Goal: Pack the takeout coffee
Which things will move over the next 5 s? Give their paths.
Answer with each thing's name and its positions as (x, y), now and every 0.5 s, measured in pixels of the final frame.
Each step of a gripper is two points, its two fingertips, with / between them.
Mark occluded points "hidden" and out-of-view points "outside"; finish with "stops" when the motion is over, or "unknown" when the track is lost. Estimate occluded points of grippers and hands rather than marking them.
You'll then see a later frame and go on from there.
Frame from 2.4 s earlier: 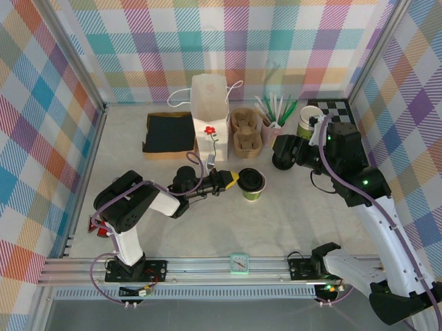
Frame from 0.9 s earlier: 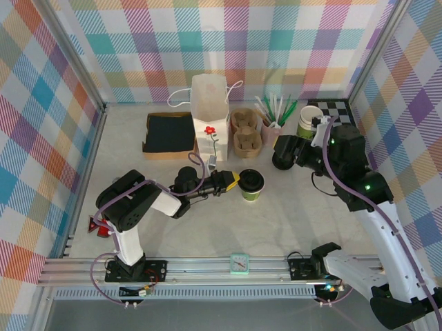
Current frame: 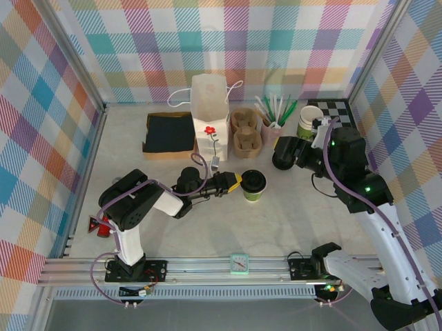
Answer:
robot's right gripper: (277, 141)/(292, 145) (277, 141)/(292, 145) (277, 140)/(292, 145) (279, 142)/(295, 148) (274, 163)/(293, 173) (266, 181)/(283, 192) (264, 180)/(277, 189) (264, 182)/(274, 189) (264, 182)/(273, 189) stops

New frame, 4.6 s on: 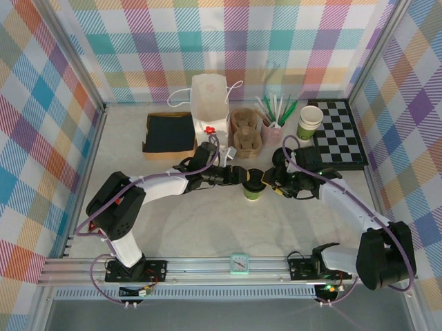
robot's left gripper: (242, 179)/(249, 178) (244, 178)/(250, 177) (244, 178)/(251, 177) (243, 178)/(251, 177) (243, 172)/(252, 172) (243, 174)/(251, 173) (243, 174)/(251, 173) (244, 174)/(251, 173) (243, 174)/(251, 174) (242, 174)/(251, 173) (240, 170)/(250, 169)
robot's right gripper: (263, 181)/(273, 188) (263, 179)/(272, 186) (263, 176)/(272, 183) (263, 173)/(273, 179) (262, 170)/(272, 177) (261, 171)/(271, 178) (261, 171)/(270, 177) (260, 169)/(268, 175) (261, 169)/(268, 174) (262, 170)/(272, 177) (265, 168)/(276, 175)

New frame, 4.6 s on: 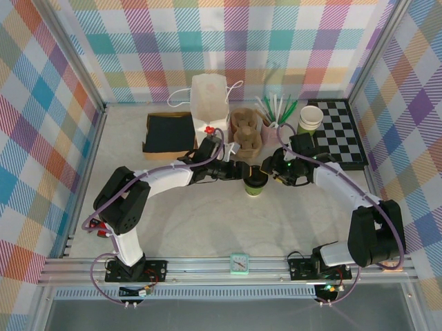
black cup lid: (256, 177) (256, 177) (256, 177) (259, 177) (268, 178) (277, 179) (283, 181) stops
green paper cup: (255, 183) (255, 183) (255, 183) (258, 183) (267, 184) (275, 185) (281, 187) stops
robot's left gripper: (241, 174)/(251, 173) (239, 169)/(250, 168) (239, 173)/(250, 173) (243, 176)/(250, 175) (250, 175)/(256, 175) (265, 177)/(271, 177) (270, 179)/(278, 179) (270, 168)/(281, 168) (219, 146)/(229, 144) (183, 182)/(194, 177) (179, 179)/(189, 174)
robot's right gripper: (263, 170)/(274, 177) (265, 169)/(276, 175) (265, 176)/(275, 182) (265, 176)/(273, 181) (271, 175)/(278, 179) (284, 175)/(291, 180) (288, 175)/(298, 182) (289, 159)/(304, 166) (271, 146)/(287, 143) (244, 154)/(252, 144) (242, 161)/(247, 150)

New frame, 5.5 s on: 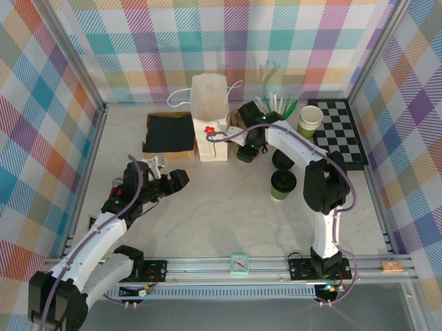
robot's right gripper: (243, 157)/(247, 148) (241, 153)/(244, 145) (241, 153)/(243, 146) (241, 149)/(241, 148) (240, 149)/(240, 148) (240, 147)/(240, 147) (240, 130)/(240, 130) (238, 124)/(238, 124) (242, 142)/(242, 142) (240, 150)/(241, 149) (237, 156)/(240, 147)

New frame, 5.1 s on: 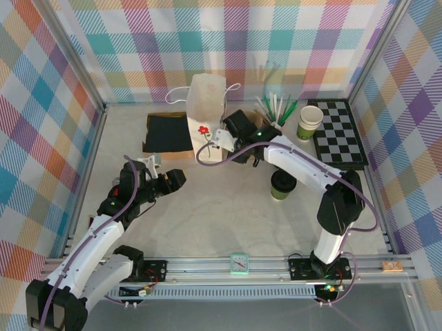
robot's right gripper: (235, 154)/(239, 143) (246, 137)/(253, 122) (242, 144)/(247, 128) (241, 144)/(248, 123) (243, 146)/(247, 124) (243, 141)/(246, 121) (244, 143)/(247, 124) (245, 143)/(247, 125) (245, 144)/(247, 128) stops

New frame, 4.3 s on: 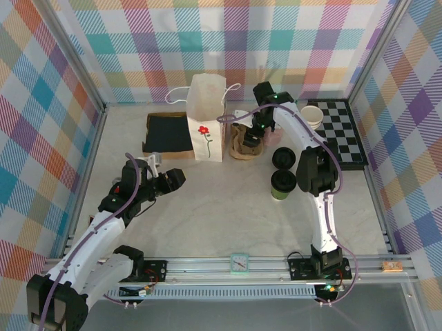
white paper bag with flower: (207, 117) (207, 117) (207, 117) (207, 117) (207, 117) (207, 117) (207, 117) (206, 119) (205, 130) (209, 146) (209, 168)
brown pulp cup carrier: (246, 134) (246, 134) (247, 134) (247, 133) (248, 138) (248, 144) (249, 145) (249, 147) (251, 149) (258, 154) (264, 158)
robot's left gripper: (172, 178)/(183, 174) (172, 176)/(183, 172) (170, 175)/(182, 171) (167, 172)/(179, 168) (166, 151)/(178, 146) (171, 111)/(185, 105) (177, 107)/(189, 103) (186, 113)/(189, 112) (187, 123)/(188, 123) (189, 143)/(190, 143) (189, 166)/(192, 166)
robot's right gripper: (245, 143)/(247, 129) (246, 141)/(247, 130) (245, 140)/(247, 131) (245, 137)/(246, 130) (248, 143)/(250, 135) (246, 146)/(249, 139) (248, 147)/(252, 140) (247, 150)/(250, 143) (246, 151)/(248, 145) (254, 157)/(257, 150) (260, 160)/(263, 153)

